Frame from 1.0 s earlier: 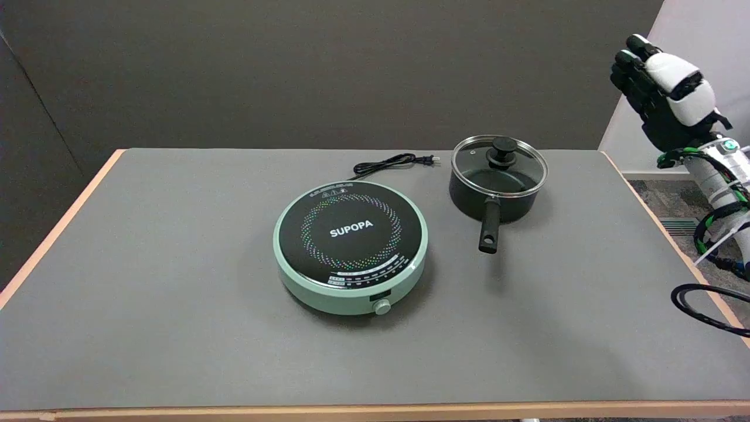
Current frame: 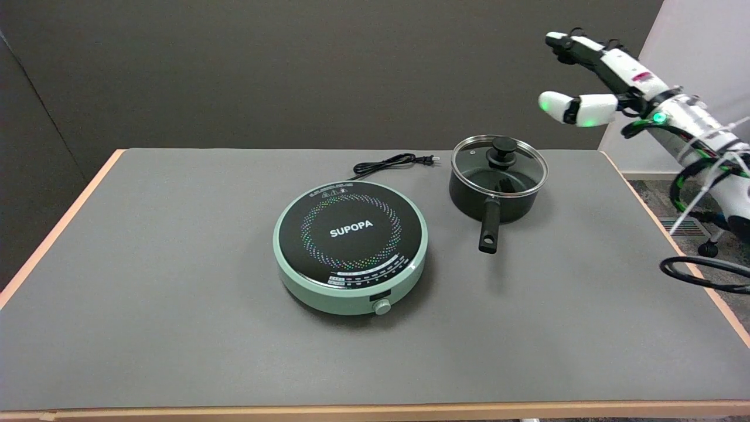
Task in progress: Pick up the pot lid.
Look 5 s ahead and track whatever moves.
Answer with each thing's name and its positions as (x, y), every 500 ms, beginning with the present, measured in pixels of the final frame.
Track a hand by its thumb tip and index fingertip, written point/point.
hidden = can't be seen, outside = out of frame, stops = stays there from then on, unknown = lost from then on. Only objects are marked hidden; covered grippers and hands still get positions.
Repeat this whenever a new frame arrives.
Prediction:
five-fingered robot hand: (541, 102)/(546, 39) (513, 116)/(511, 59) (484, 131)/(477, 80) (484, 147)/(472, 102) (492, 155)/(477, 114) (496, 157)/(481, 120) (497, 159)/(485, 126) (498, 161)/(488, 132) (497, 161)/(490, 137) (495, 160)/(492, 140) (493, 159)/(495, 144)

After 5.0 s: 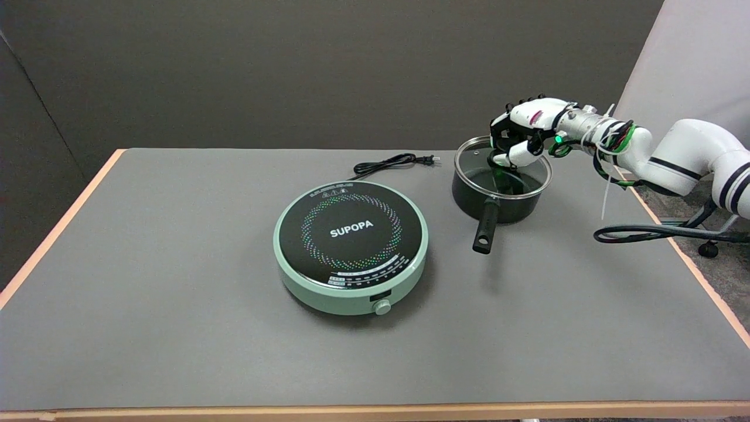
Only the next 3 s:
glass pot lid: (503, 165) (504, 166) (504, 165) (506, 158) (512, 145) (527, 135) (542, 126)
five-fingered robot hand: (493, 159)/(495, 144) (493, 159)/(497, 145) (494, 159)/(498, 144) (497, 154)/(504, 138) (504, 142)/(512, 127) (519, 131)/(529, 116) (535, 119)/(546, 105)

